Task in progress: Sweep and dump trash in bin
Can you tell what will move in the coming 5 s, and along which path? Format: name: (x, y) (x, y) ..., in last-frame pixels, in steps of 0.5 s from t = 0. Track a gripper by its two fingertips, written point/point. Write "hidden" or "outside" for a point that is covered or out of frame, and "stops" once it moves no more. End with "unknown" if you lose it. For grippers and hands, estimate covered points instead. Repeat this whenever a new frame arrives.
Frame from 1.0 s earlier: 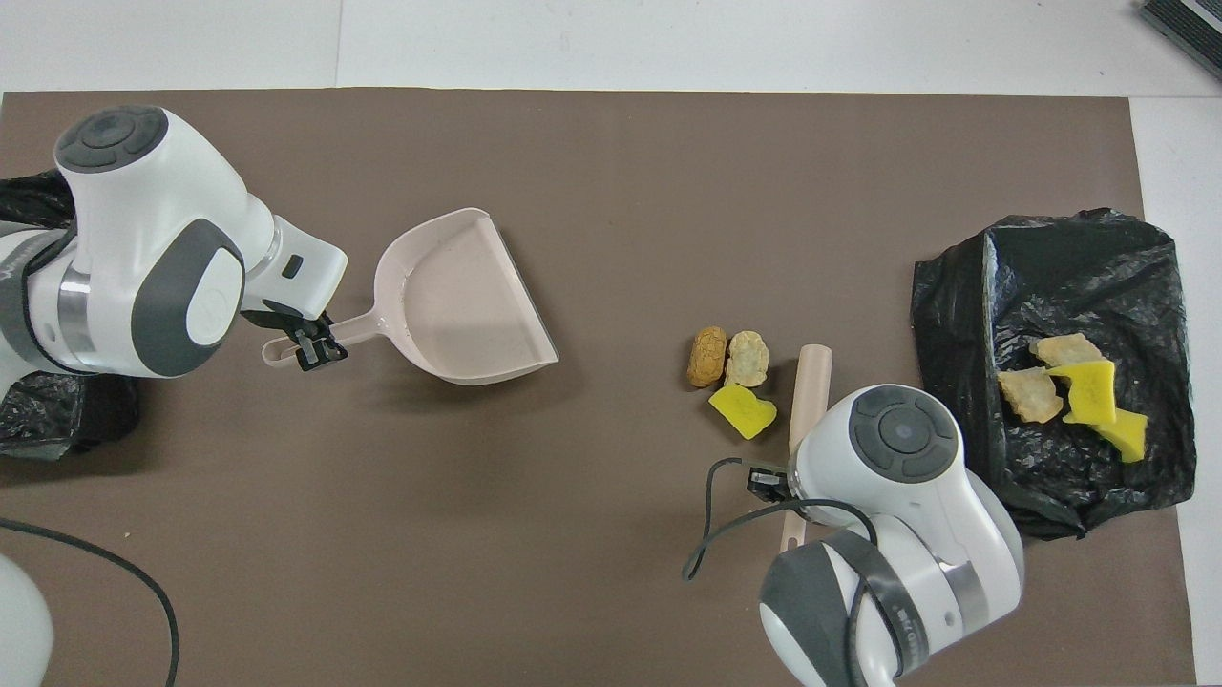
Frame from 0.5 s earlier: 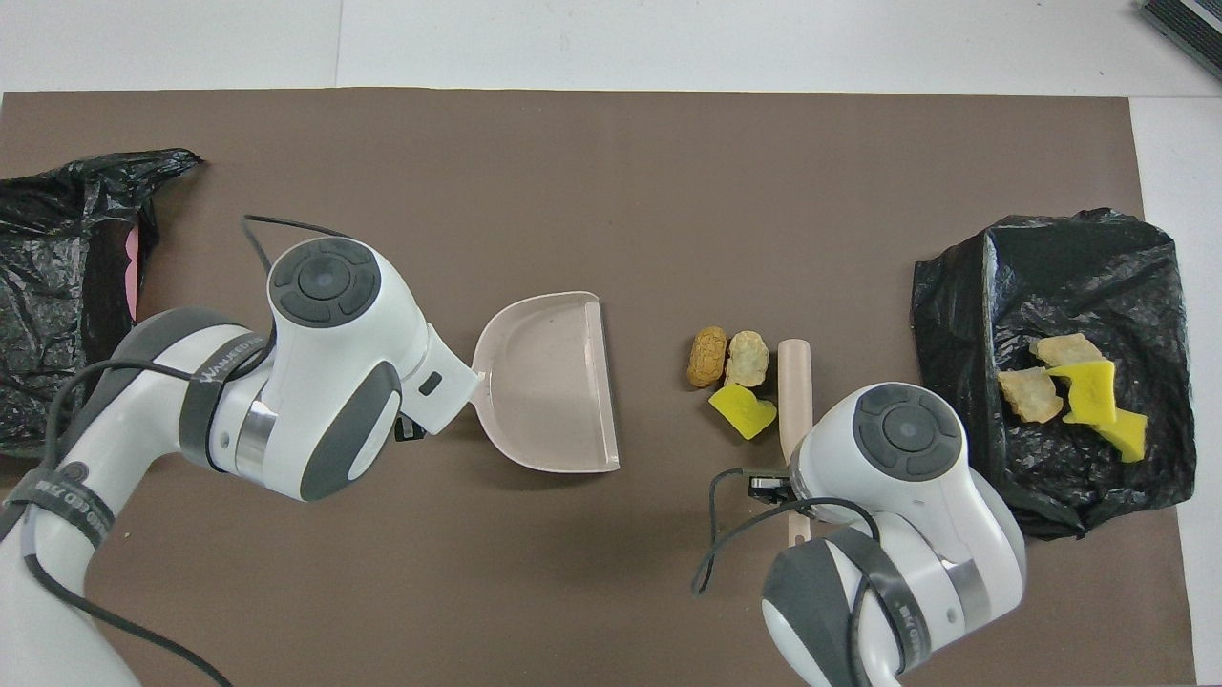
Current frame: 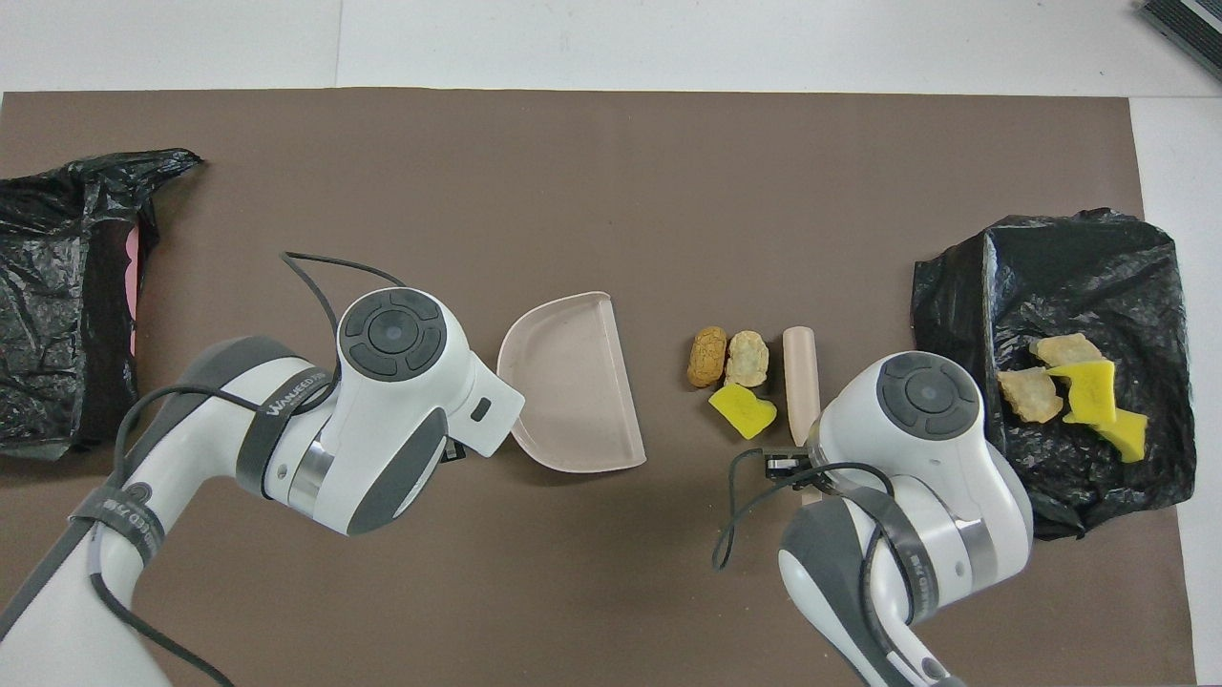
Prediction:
beige dustpan: (552, 385) (552, 385) (552, 385) (506, 356) (424, 311) (285, 278) (124, 293) (17, 313) (4, 300) hidden hidden
beige hand brush: (808, 439) (738, 439) (606, 450) (653, 437) (655, 501) (639, 572) (633, 578) (622, 576) stops
brown nugget: (706, 355) (659, 357) (539, 353) (490, 322) (406, 276) (267, 240) (106, 249) (4, 269) hidden (27, 239) (27, 239)
pale cream nugget: (747, 357) (695, 359) (564, 370) (529, 344) (452, 302) (312, 271) (146, 288) (28, 309) (10, 297) (11, 288) (11, 286)
yellow sponge scrap: (743, 408) (688, 410) (553, 425) (515, 398) (437, 358) (294, 331) (126, 349) (17, 374) hidden hidden hidden
robot's left gripper: (452, 420)/(448, 397) (453, 425)/(448, 401) (454, 427)/(449, 404) (423, 403)/(418, 381) (322, 351)/(317, 327) (161, 312)/(157, 286) outside outside outside outside outside
robot's right gripper: (817, 482)/(797, 481) (749, 481)/(730, 482) (615, 499)/(596, 499) (637, 483)/(617, 484) (673, 548)/(650, 548) (655, 629)/(634, 631) (646, 636)/(625, 637) (639, 633)/(609, 634) (681, 564)/(607, 561) (768, 421)/(692, 415) (873, 352)/(783, 345)

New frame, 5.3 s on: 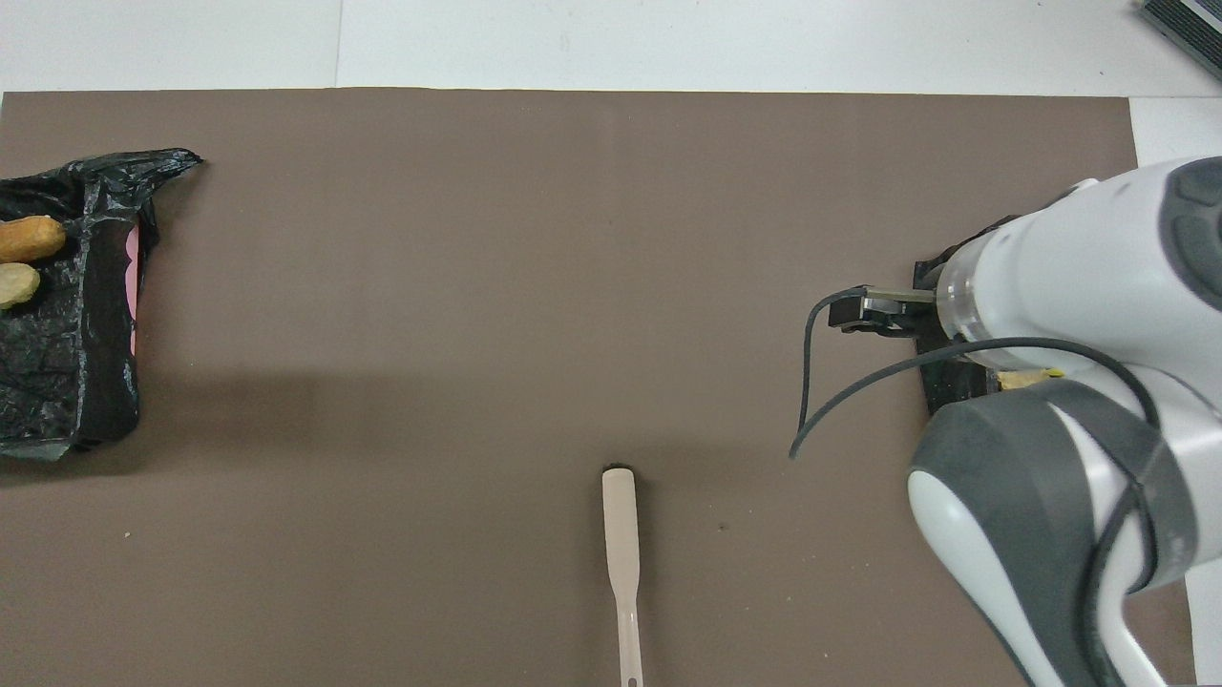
beige dustpan: hidden hidden (124, 285) (272, 277) (421, 265) (552, 278) (596, 286) stops
robot's left gripper: outside outside outside (199, 368)/(177, 354) (413, 359)/(387, 355) (579, 375)/(555, 378) (624, 356)/(582, 365) (510, 284)/(435, 301) (295, 276)/(211, 282) (164, 317)/(66, 314) (147, 336)/(47, 335)
robot's right gripper: (947, 333)/(851, 320) (1056, 346)/(953, 321) (1190, 350)/(1080, 339) (1200, 353)/(1092, 346) (1189, 358)/(1084, 348) (1175, 363)/(1074, 354) (1191, 355)/(1086, 352) (1199, 352)/(1093, 350) (1203, 352)/(1096, 350) (1201, 354)/(1093, 353) (1214, 354)/(1104, 353)

